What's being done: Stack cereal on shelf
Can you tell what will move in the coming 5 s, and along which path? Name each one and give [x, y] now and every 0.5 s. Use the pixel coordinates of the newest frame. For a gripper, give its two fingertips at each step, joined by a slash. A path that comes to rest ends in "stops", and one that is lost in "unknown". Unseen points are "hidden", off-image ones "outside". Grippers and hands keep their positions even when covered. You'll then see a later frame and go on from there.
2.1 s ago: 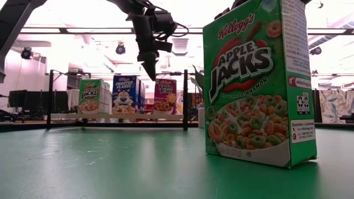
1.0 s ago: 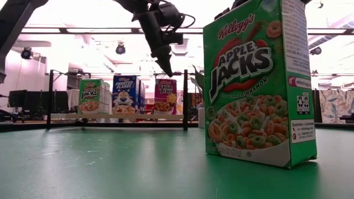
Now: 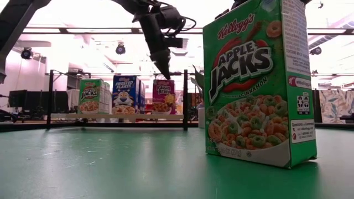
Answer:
robot's left gripper: [169, 78]/[169, 78] [156, 67]/[156, 67] [149, 81]/[149, 81] [152, 80]/[152, 80] [153, 80]/[153, 80] [154, 80]/[154, 80] [154, 80]/[154, 80] [155, 80]/[155, 80] [160, 59]/[160, 59] [165, 25]/[165, 25] outside

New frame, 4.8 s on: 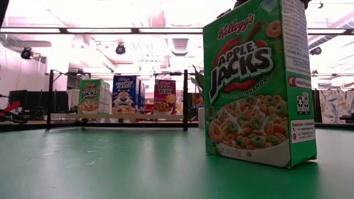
green Apple Jacks cereal box: [260, 80] [260, 80] [260, 80] [261, 80] [270, 78] [269, 80] [268, 80] [266, 80] [266, 80] [265, 79] [235, 74]
robot's left gripper: outside outside outside [227, 18]/outside [237, 23]/[210, 2] [243, 11]/outside [244, 29]/[215, 7] [242, 30]/[214, 8] [243, 30]/[215, 8] [240, 27]/[219, 10] [215, 25]/[196, 10]
robot's right gripper: [205, 33]/[205, 33] [208, 38]/[208, 38] [208, 38]/[208, 38] [210, 41]/[210, 41] stops

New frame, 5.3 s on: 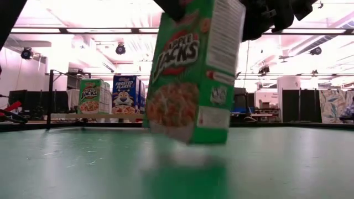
green Apple Jacks cereal box: [194, 67] [143, 36] [118, 53] [94, 69] [87, 82] [88, 89] [88, 92] [85, 94] stops
robot's left gripper: [190, 25]/[171, 11] [145, 11]/[130, 3] [98, 30]/[91, 26] [83, 54]/[81, 54] [88, 68]/[85, 69] [88, 74]/[86, 75] [89, 76]/[86, 77] [88, 76]/[85, 77] [89, 74]/[86, 76] [92, 65]/[89, 66] [80, 76]/[80, 76]
robot's right gripper: [211, 41]/[211, 41] [210, 40]/[210, 40] [208, 37]/[208, 37] [207, 34]/[207, 34] [207, 34]/[207, 34] [205, 31]/[205, 31] stops

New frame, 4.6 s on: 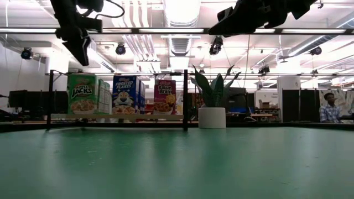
robot's left gripper: [88, 66]/[86, 66] [80, 79]/[80, 79] [72, 86]/[72, 86] [84, 84]/[84, 84] [94, 70]/[94, 70] [92, 76]/[92, 76] [94, 74]/[94, 74] [87, 64]/[87, 64] [87, 73]/[87, 73] [87, 77]/[87, 77] [88, 77]/[88, 77]

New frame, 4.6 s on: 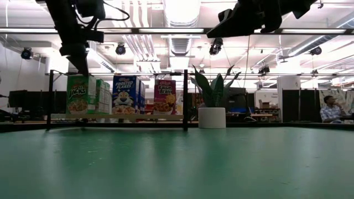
robot's left gripper: [88, 76]/[88, 76] [88, 78]/[88, 78] [97, 68]/[97, 68] [133, 2]/[133, 2] outside outside outside outside outside stops
robot's right gripper: [204, 34]/[204, 34] [204, 34]/[204, 34] [204, 34]/[204, 34] [207, 22]/[207, 22] [251, 15]/[251, 15] outside outside outside outside outside outside

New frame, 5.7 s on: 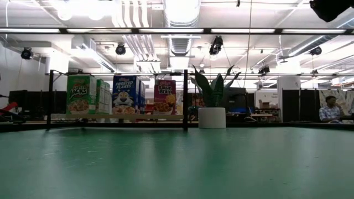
purple Raisin Bran cereal box: hidden hidden hidden hidden hidden [341, 78] [223, 41] [185, 38] [160, 57] [163, 91] [162, 92]
robot's right gripper: outside outside outside outside outside [334, 44]/[340, 55] [223, 15]/[226, 29] [188, 17]/[191, 24] [162, 38]/[163, 41] [160, 74]/[160, 74] [160, 78]/[160, 77]

